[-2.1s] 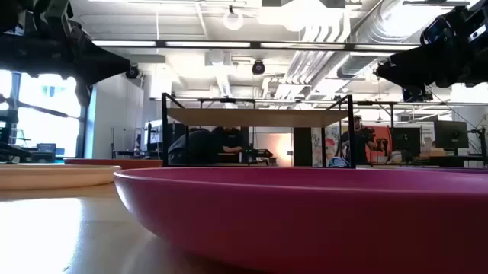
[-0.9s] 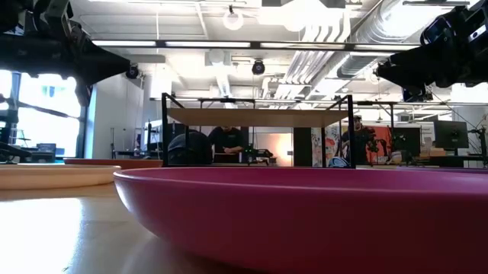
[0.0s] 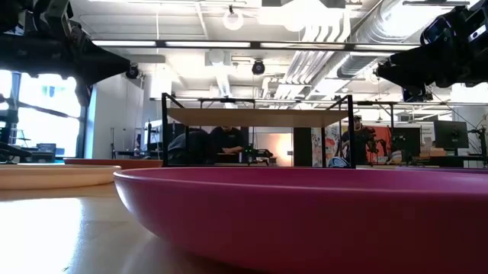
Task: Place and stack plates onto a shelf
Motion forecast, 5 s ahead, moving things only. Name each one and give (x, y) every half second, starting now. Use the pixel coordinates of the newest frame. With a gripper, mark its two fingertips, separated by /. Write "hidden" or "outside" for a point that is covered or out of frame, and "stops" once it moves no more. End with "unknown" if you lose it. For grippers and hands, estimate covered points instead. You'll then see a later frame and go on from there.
robot's left gripper: (131, 66)/(131, 64) (131, 66)/(131, 64) (131, 64)/(131, 62) (131, 65)/(131, 62) (132, 63)/(132, 60) (124, 14)/(124, 10) outside (137, 3)/outside (139, 14)/(139, 12) (144, 22)/(145, 20) (145, 23)/(146, 20)
robot's right gripper: (390, 61)/(379, 72) (390, 61)/(379, 72) (390, 61)/(379, 72) (390, 59)/(379, 72) (387, 53)/(378, 68) outside/(379, 13) (356, 4)/(358, 23) (357, 60)/(370, 77) (390, 111)/(409, 122) (416, 158)/(437, 162) (424, 184)/(445, 185)

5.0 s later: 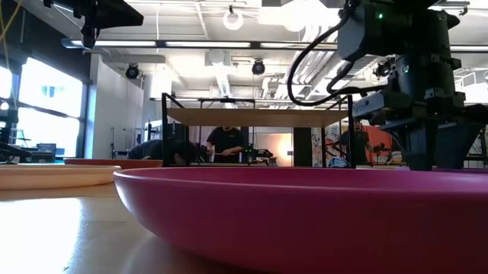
purple plate: (467, 179) (470, 179) (460, 155) (435, 129) (361, 75) (288, 33) (281, 49) (291, 92) (294, 97) stops
robot's right gripper: (424, 184)/(445, 185) (434, 185)/(437, 185) (422, 153)/(422, 153) (395, 99)/(395, 99) (322, 25)/(322, 25) outside (287, 29)/(287, 29) (298, 82)/(298, 82) (298, 89)/(298, 89) (299, 90)/(299, 90) (301, 92)/(301, 92)

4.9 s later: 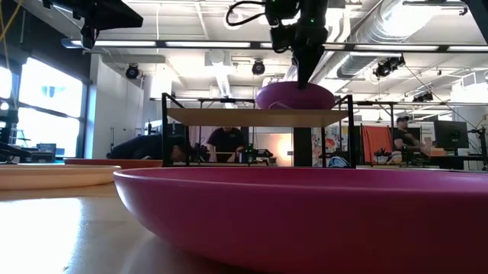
robot's left gripper: (144, 25)/(145, 22) (144, 25)/(145, 22) (144, 25)/(145, 23) (144, 24)/(145, 22) (136, 18)/(137, 15) (113, 66)/(114, 66) (116, 103)/(117, 103) (118, 131)/(119, 131) (84, 140)/(84, 141) (83, 146)/(83, 147) (92, 148)/(92, 148)
robot's right gripper: (300, 90)/(300, 90) (300, 96)/(300, 96) (300, 96)/(300, 96) (300, 91)/(300, 93) (283, 39)/(284, 42) (281, 6)/(282, 11) outside/(282, 2) stops

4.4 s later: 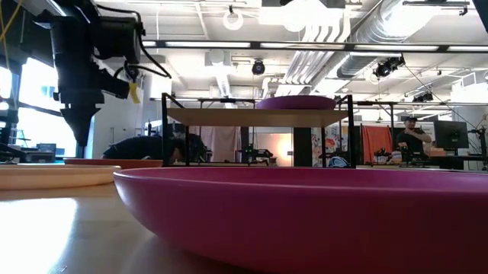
red-orange plate: (115, 166) (115, 166) (115, 166) (115, 166) (115, 166) (115, 166) (115, 166) (115, 166) (115, 166) (111, 166) (102, 154)
robot's left gripper: (85, 145)/(85, 145) (91, 148)/(91, 148) (84, 148)/(85, 148) (77, 149)/(78, 149) (86, 144)/(87, 143) (105, 131)/(103, 132) (95, 147)/(91, 148) (95, 156)/(91, 157) (94, 163)/(90, 164) (89, 164)/(87, 165) (83, 162)/(83, 162)

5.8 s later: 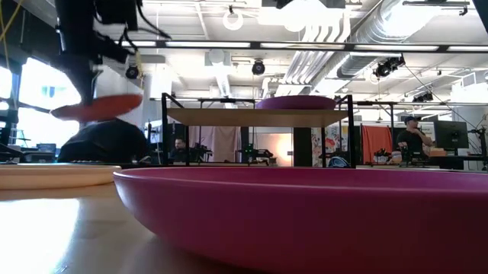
red-orange plate: (97, 108) (126, 71) (157, 58) (188, 54) (211, 45) (219, 37) (221, 33) (221, 30) (222, 30) (241, 38) (271, 56)
robot's left gripper: (91, 104)/(91, 105) (116, 68)/(116, 68) (139, 57)/(139, 57) (160, 63)/(160, 63) (181, 54)/(181, 54) (186, 47)/(186, 47) (186, 47)/(186, 47) (189, 45)/(185, 49) (188, 38)/(183, 46) (186, 36)/(183, 44) (186, 41)/(186, 48)
robot's right gripper: (275, 2)/(277, 7) (266, 1)/(270, 6) (267, 8)/(275, 14) (257, 13)/(265, 18) (251, 10)/(260, 17) (248, 17)/(256, 23) (250, 25)/(252, 27) (251, 26)/(251, 26) (254, 30)/(254, 30) (271, 39)/(271, 39) (297, 56)/(297, 56)

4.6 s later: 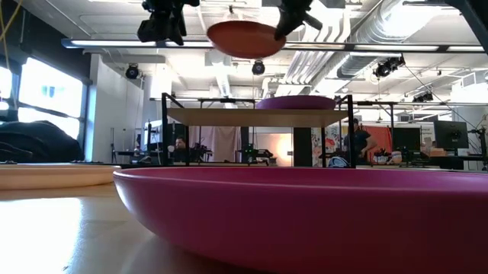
red-orange plate: (246, 40) (278, 60) (285, 73) (284, 79) (288, 69) (296, 77) (301, 94) (296, 94) (294, 96) stops
robot's left gripper: (186, 36)/(183, 44) (187, 43)/(187, 50) (188, 47)/(189, 52) (188, 48)/(189, 53) (186, 51)/(188, 56) (184, 54)/(187, 59) (184, 55)/(186, 60) (184, 55)/(186, 60) (184, 55)/(186, 60) (184, 55)/(186, 60) (167, 79)/(170, 79)
robot's right gripper: (276, 41)/(276, 41) (301, 59)/(301, 59) (310, 75)/(310, 75) (306, 84)/(306, 84) (301, 74)/(301, 74) (322, 77)/(322, 77) (323, 94)/(323, 94) (318, 94)/(318, 94) (314, 93)/(315, 94) (312, 90)/(317, 94) (320, 69)/(323, 74)

